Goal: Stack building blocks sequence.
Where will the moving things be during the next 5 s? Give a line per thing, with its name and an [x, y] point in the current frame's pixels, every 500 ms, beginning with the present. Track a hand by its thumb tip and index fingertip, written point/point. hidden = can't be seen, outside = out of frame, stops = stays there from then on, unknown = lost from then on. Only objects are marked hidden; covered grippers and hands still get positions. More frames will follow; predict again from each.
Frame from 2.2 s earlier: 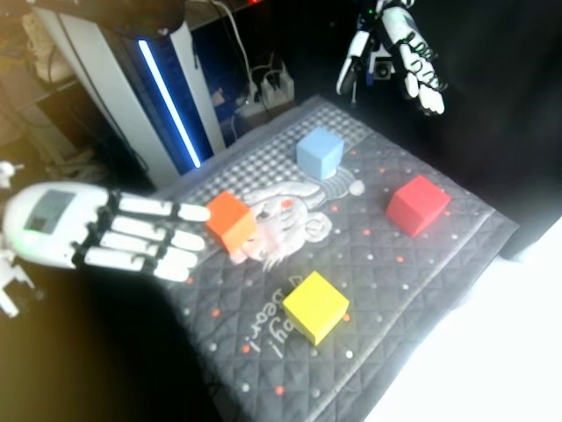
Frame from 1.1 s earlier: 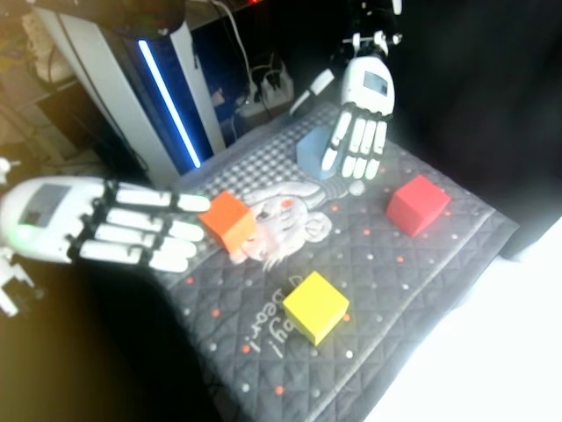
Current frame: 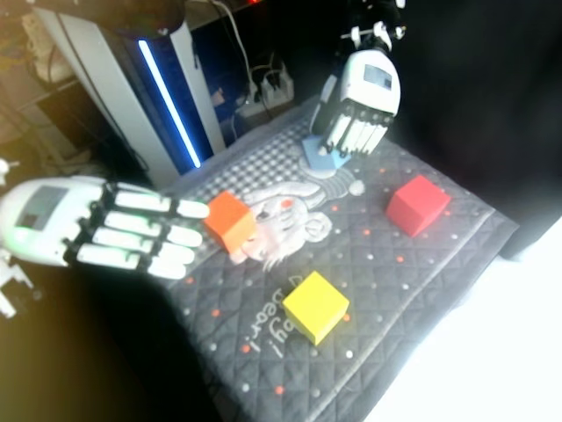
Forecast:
light blue cube: [327, 147] [327, 155] [330, 157] [332, 159] [340, 152] [375, 135] [423, 130] [430, 162] [428, 179] [431, 180] [434, 182]
left robot hand: [162, 201]/[209, 211] [163, 200]/[210, 208] [163, 201]/[209, 214] [163, 202]/[209, 216] [163, 203]/[209, 218] [164, 204]/[210, 220] [166, 205]/[212, 221] stops
right robot hand: [313, 134]/[324, 153] [312, 136]/[325, 167] [305, 128]/[327, 170] [306, 129]/[327, 175] [321, 135]/[334, 170] [350, 122]/[373, 149] [391, 121]/[429, 145] [400, 154]/[439, 184] [397, 170]/[434, 199] [400, 171]/[438, 204] [400, 171]/[449, 211]

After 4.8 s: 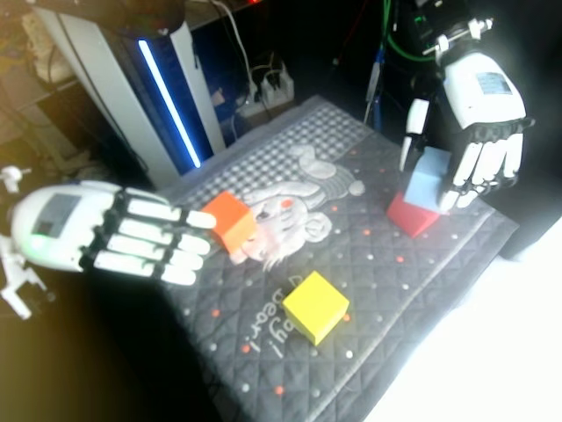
orange cube: [228, 222] [228, 222] [228, 222] [228, 222] [228, 222] [228, 222] [227, 223] [234, 230] [251, 245] [269, 261] [289, 274]
left robot hand: [170, 207]/[216, 222] [170, 207]/[216, 222] [170, 207]/[214, 225] [169, 186]/[216, 186] [193, 184]/[249, 169] [204, 190]/[262, 177] [208, 201]/[262, 200] [217, 213]/[271, 219] [232, 227]/[295, 233] [247, 241]/[320, 247] [265, 256]/[341, 267]
right robot hand: [401, 171]/[443, 209] [399, 172]/[458, 215] [362, 144]/[460, 186] [342, 83]/[427, 84] [323, 84]/[402, 89] [316, 86]/[394, 92] [317, 89]/[396, 94] [318, 91]/[398, 95] stops

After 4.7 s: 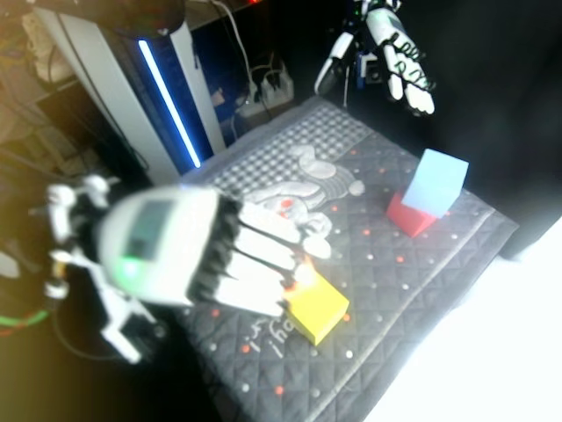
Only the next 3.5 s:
orange cube: [276, 267] [298, 279] [318, 290] [323, 292] [328, 298] stops
left robot hand: [253, 247]/[329, 252] [274, 261]/[349, 277] [293, 274]/[366, 299] [298, 275]/[371, 300] [297, 272]/[395, 290] [282, 232]/[385, 227] [263, 183]/[366, 150] [140, 192]/[205, 171]
right robot hand: [318, 93]/[397, 98] [319, 95]/[399, 100] [319, 95]/[399, 103] [319, 96]/[397, 104] [319, 96]/[397, 105] [320, 94]/[399, 100] [320, 91]/[402, 94] [313, 79]/[402, 60]

